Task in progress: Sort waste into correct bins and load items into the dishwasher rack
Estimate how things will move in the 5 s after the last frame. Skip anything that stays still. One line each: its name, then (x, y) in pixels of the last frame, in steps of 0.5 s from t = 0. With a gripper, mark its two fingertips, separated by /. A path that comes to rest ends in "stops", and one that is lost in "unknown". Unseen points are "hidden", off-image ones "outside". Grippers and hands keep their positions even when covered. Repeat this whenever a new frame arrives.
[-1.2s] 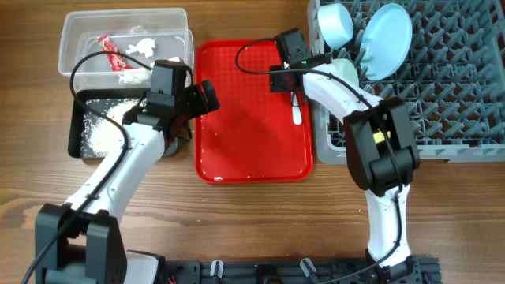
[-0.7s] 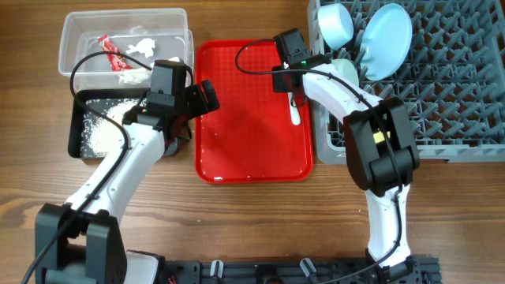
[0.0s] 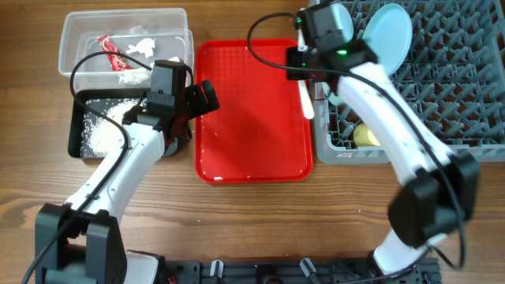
white plastic spoon: (304, 85) (375, 96) (403, 106) (399, 110) (402, 106) stops
robot's left gripper: (179, 103)/(213, 92) (179, 103)/(214, 92) (179, 103)/(214, 92) (179, 103)/(214, 92) (179, 103)/(214, 92) (179, 103)/(214, 92) (179, 103)/(214, 92) (135, 130)/(173, 127) (136, 151)/(174, 150) (136, 151)/(174, 150) unknown
robot's right gripper: (292, 62)/(303, 62) (419, 65)/(430, 73) (428, 81)/(430, 98) (408, 53)/(444, 75) (400, 127)/(459, 119) (355, 146)/(396, 141) (359, 145)/(400, 143) stops

